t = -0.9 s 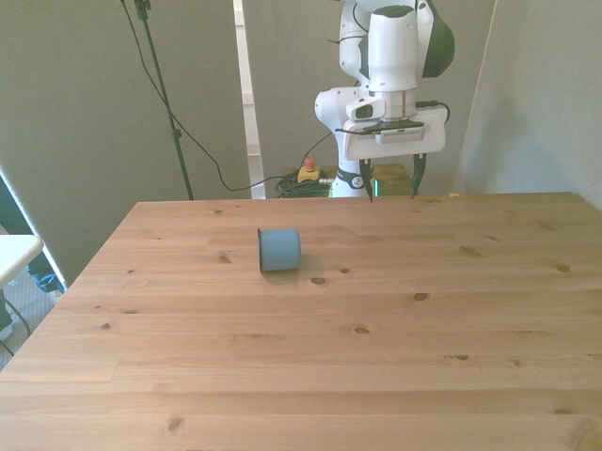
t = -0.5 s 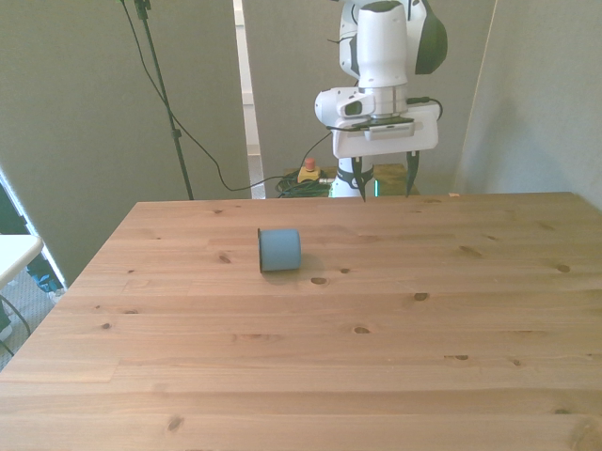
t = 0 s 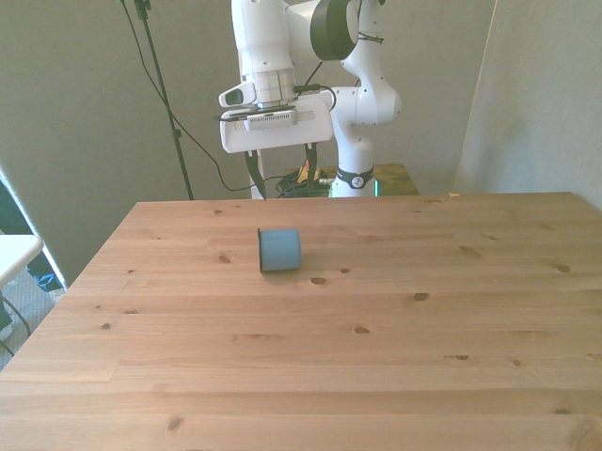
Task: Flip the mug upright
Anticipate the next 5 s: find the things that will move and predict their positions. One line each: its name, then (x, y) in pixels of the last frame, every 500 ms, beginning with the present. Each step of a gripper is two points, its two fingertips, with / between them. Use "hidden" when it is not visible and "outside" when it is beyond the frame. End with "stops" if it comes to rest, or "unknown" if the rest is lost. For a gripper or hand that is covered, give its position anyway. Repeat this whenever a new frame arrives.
blue enamel mug: (279, 250) (279, 250) (279, 250) (279, 250) (283, 250) (286, 249) (292, 248) (303, 247) (307, 246) (309, 244) (306, 234)
gripper: (266, 196)/(307, 191) (238, 214)/(279, 210) (252, 241)/(290, 229) (263, 248)/(298, 230) (276, 249)/(307, 225) (287, 244)/(316, 217) (288, 244)/(315, 218) (295, 240)/(314, 219) (302, 235)/(310, 226) (307, 226)/(307, 226) (317, 208)/(317, 208)

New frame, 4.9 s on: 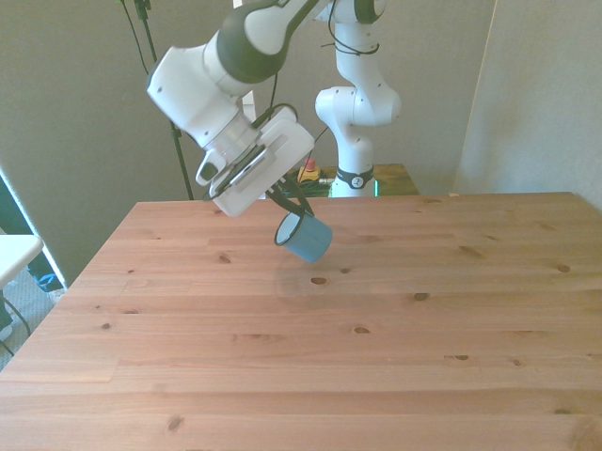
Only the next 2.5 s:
blue enamel mug: (304, 236) (315, 226) (304, 227) (295, 230) (288, 235) (283, 237)
gripper: (311, 212)/(311, 212) (328, 210)/(328, 210) (316, 211)/(316, 211) (311, 222)/(311, 222) (306, 221)/(306, 221) (291, 215)/(302, 217)

